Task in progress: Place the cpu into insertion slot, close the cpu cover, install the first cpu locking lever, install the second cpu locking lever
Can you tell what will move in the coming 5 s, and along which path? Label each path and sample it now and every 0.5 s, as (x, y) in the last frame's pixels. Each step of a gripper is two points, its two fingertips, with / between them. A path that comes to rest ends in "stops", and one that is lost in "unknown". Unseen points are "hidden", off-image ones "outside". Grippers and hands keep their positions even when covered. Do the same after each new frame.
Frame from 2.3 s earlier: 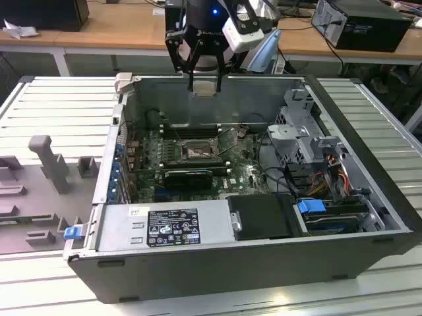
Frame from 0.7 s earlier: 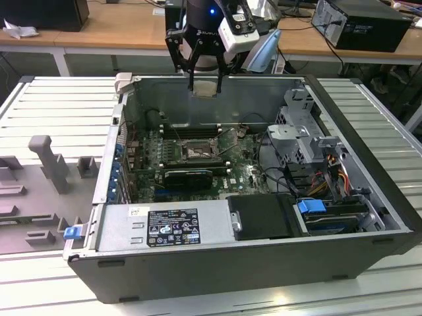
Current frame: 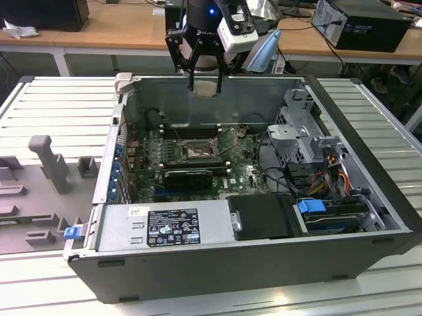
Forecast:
gripper: (217, 91)/(194, 89) (217, 92)/(194, 89) (218, 92)/(195, 88) (218, 94)/(195, 89) (218, 95)/(196, 90) (218, 97)/(197, 90) (219, 98)/(198, 90) (219, 99)/(200, 90) stops

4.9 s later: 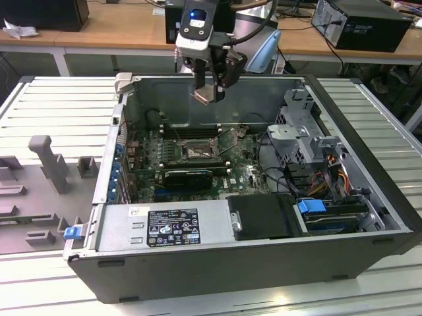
silver square CPU: (208, 94) (208, 94) (208, 94) (208, 95) (208, 95) (208, 96) (208, 96) (209, 97) (209, 99) (210, 102) (210, 105)
gripper: (217, 101)/(201, 90) (217, 101)/(201, 90) (217, 101)/(202, 90) (217, 102)/(202, 90) (217, 102)/(202, 90) (217, 102)/(203, 91) (216, 103)/(204, 91) (216, 105)/(205, 92) (216, 106)/(206, 93) (215, 108)/(208, 95) (213, 113)/(209, 100)

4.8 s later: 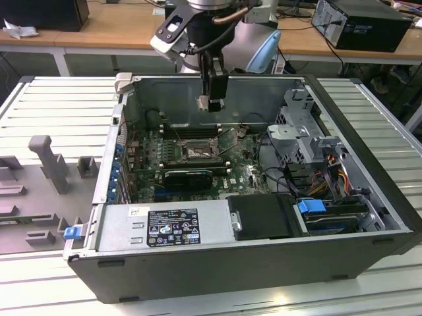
silver square CPU: (210, 103) (209, 109) (208, 114) (208, 119) (207, 124) (207, 129) (206, 132) (206, 134) (204, 139) stops
gripper: (214, 111)/(209, 98) (211, 118)/(208, 104) (210, 122)/(208, 108) (210, 128)/(207, 114) (209, 132)/(207, 119) (209, 137)/(206, 123) (208, 140)/(206, 126) (208, 143)/(205, 129) (206, 147)/(203, 133) (205, 148)/(202, 135) (204, 150)/(202, 137)

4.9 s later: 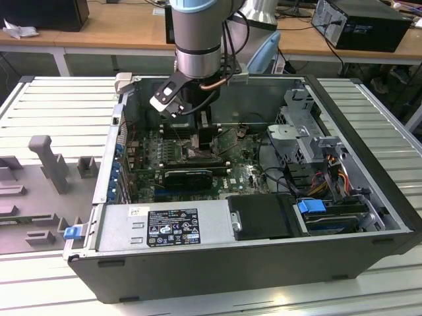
gripper: (204, 150)/(202, 136) (202, 152)/(200, 139) (200, 156)/(198, 143) (199, 158)/(198, 145) (199, 158)/(198, 145) (200, 158)/(198, 144) stops

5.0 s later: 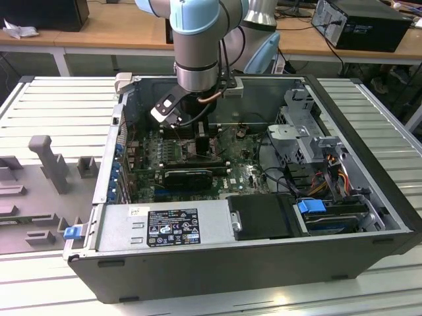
gripper: (202, 157)/(200, 142) (202, 156)/(200, 141) (202, 153)/(200, 138) (202, 152)/(200, 137) (202, 150)/(201, 143) (201, 147)/(201, 146) stops

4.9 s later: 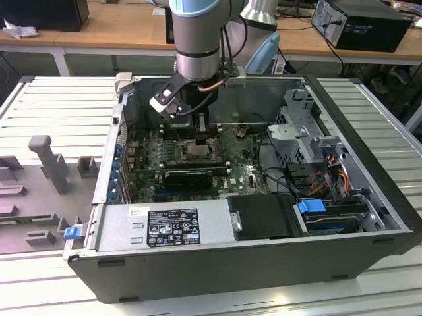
gripper: (201, 144)/(201, 144) (202, 145)/(202, 144) (205, 145)/(205, 144) (205, 142)/(205, 141) (206, 137)/(206, 137) stops

